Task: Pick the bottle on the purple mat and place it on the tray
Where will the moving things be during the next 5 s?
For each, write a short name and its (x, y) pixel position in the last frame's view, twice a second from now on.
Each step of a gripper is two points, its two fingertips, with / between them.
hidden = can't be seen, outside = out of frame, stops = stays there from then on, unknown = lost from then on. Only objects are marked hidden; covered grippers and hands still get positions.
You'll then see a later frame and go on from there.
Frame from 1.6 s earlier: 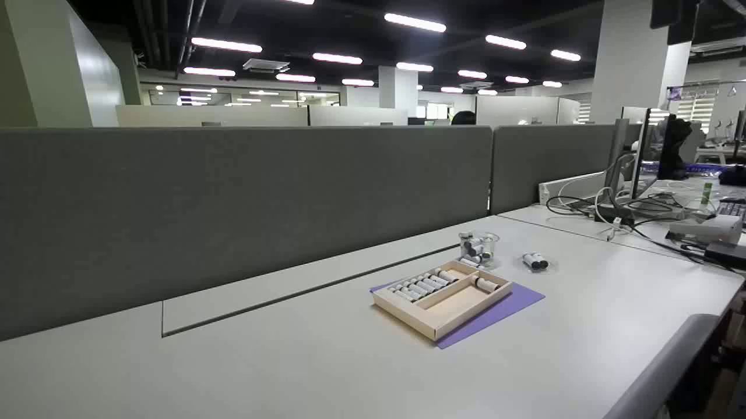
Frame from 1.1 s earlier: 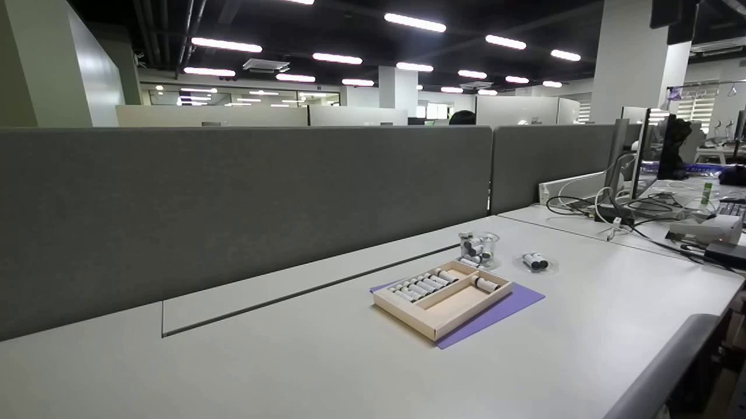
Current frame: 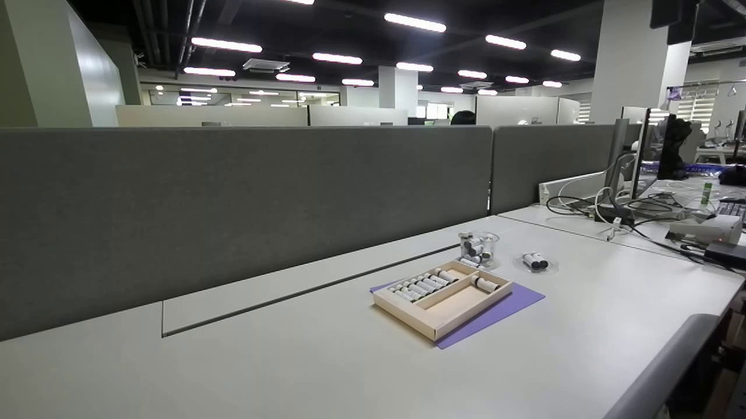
gripper: (677, 39)/(666, 23) (677, 39)/(666, 23) (677, 39)/(666, 23) (677, 39)/(666, 23) (677, 39)/(666, 23) (631, 60)/(613, 53) (516, 145)/(496, 149) (495, 166)/(471, 169) (493, 166)/(469, 169) (489, 172)/(465, 175) (487, 192)/(466, 195)

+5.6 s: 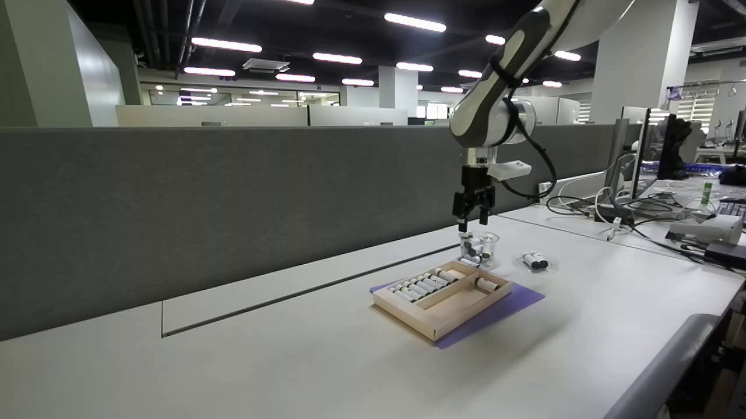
gripper: (482, 224)/(464, 231) (479, 236)/(461, 244) (477, 240)/(458, 246) (481, 254)/(461, 259) (479, 259)/(460, 265) (480, 251)/(461, 259) (488, 248)/(469, 256) (490, 255)/(471, 263) (488, 264)/(474, 270) (482, 267)/(478, 269) (481, 252)/(476, 254)

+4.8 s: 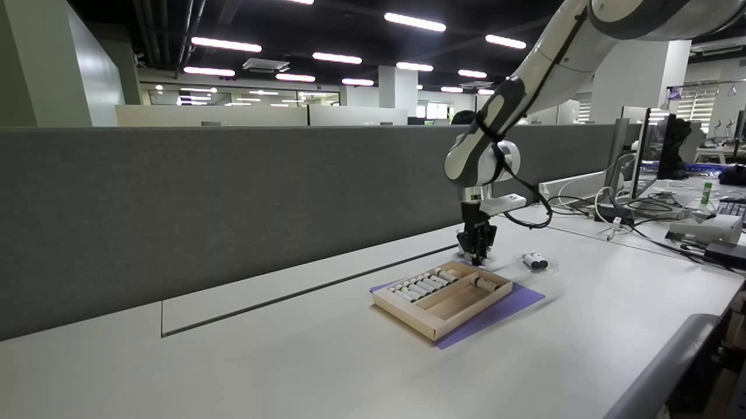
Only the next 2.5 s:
small white bottle with gray cap: (472, 260) (470, 233) (468, 242) (462, 255) (458, 265) (456, 267)
gripper: (482, 263)/(478, 264) (481, 235)/(477, 237) (480, 243)/(475, 244) (470, 260)/(466, 262) (468, 267)/(463, 269) (464, 269)/(460, 271)

